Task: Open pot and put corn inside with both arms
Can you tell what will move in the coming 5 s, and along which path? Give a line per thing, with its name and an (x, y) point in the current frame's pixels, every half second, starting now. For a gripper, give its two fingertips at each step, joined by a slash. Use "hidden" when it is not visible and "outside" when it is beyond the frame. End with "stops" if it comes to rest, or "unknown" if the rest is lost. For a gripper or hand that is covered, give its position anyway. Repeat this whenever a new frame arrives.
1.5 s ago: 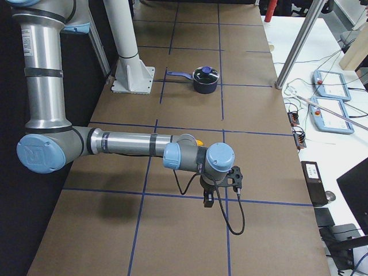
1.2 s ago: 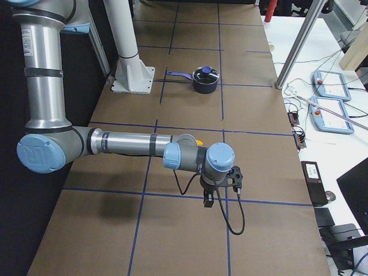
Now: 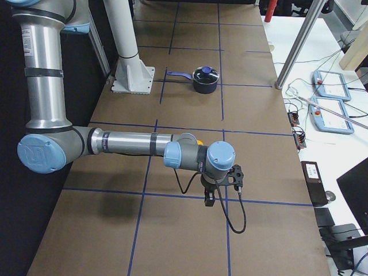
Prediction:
robot's left gripper: outside/(207, 2) outside/(204, 2) (203, 9)/(202, 15) (199, 25)/(198, 32) (206, 37)/(206, 45) (212, 48)/(211, 56) (211, 57)/(211, 65) (210, 60)/(209, 68) (207, 63)/(207, 71) (207, 66)/(207, 74) (206, 67)/(206, 75)

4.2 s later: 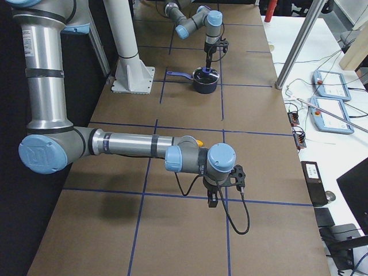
glass pot lid with blue knob: (206, 74) (206, 74) (206, 74) (207, 72) (207, 70) (206, 65) (203, 56) (201, 48) (202, 55) (200, 56) (198, 57)
robot's left gripper: (207, 64)/(207, 72) (207, 67)/(206, 75) (206, 67)/(206, 75) (206, 69)/(205, 75) (206, 67)/(206, 73) (207, 61)/(207, 66) (204, 46)/(203, 51) (200, 41)/(199, 46) (201, 50)/(200, 55) (200, 50)/(199, 55) (199, 52)/(197, 57)
robot's right gripper: (209, 181)/(210, 202) (209, 181)/(210, 202) (210, 180)/(212, 201) (211, 179)/(213, 200) (212, 178)/(214, 199) (215, 176)/(217, 197) stops

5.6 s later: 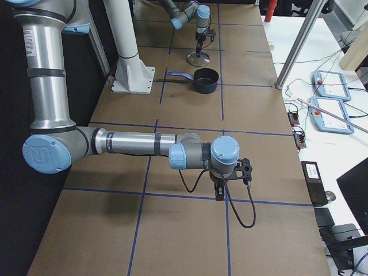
yellow corn cob: hidden hidden hidden hidden (191, 144) (191, 144) (191, 143) (193, 140) (197, 126) (203, 101) (209, 77)
robot's left gripper: (199, 52)/(197, 58) (200, 50)/(197, 57) (201, 47)/(199, 54) (201, 44)/(199, 51) (202, 39)/(200, 45) (203, 35)/(201, 42) (203, 34)/(201, 40) (203, 33)/(201, 39) (204, 29)/(203, 35) (208, 22)/(206, 28) (207, 17)/(206, 23)
robot's right gripper: (217, 175)/(218, 195) (218, 169)/(219, 189) (215, 147)/(216, 165) (209, 134)/(208, 150) (199, 134)/(198, 148) (191, 136)/(191, 149) (188, 139)/(188, 151) (188, 141)/(188, 147) (193, 129)/(193, 134) (204, 94)/(204, 99) (207, 73)/(206, 77)

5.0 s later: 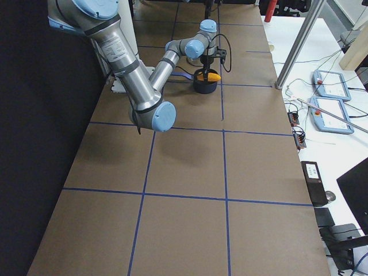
robot's left gripper: (207, 17)/(206, 23) (210, 14)/(208, 20) (212, 10)/(209, 15) (211, 6)/(208, 11) (210, 1)/(208, 6) outside/(207, 1) stops
robot's right gripper: (207, 73)/(206, 77) (205, 69)/(204, 73) (205, 70)/(203, 74) (205, 66)/(203, 75) (210, 71)/(209, 80) (219, 88)/(221, 99) (223, 112)/(226, 126) (221, 132)/(224, 149) (214, 153)/(217, 171) (205, 169)/(208, 190) (202, 174)/(204, 195)

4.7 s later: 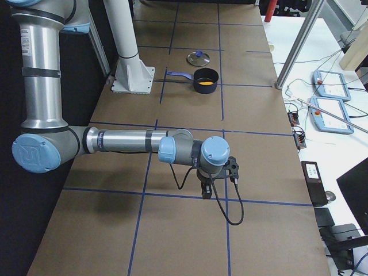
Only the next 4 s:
robot's right gripper: (202, 173)/(204, 193) (203, 177)/(204, 198) (204, 182)/(206, 203) (204, 180)/(204, 201) (203, 181)/(204, 202) stops

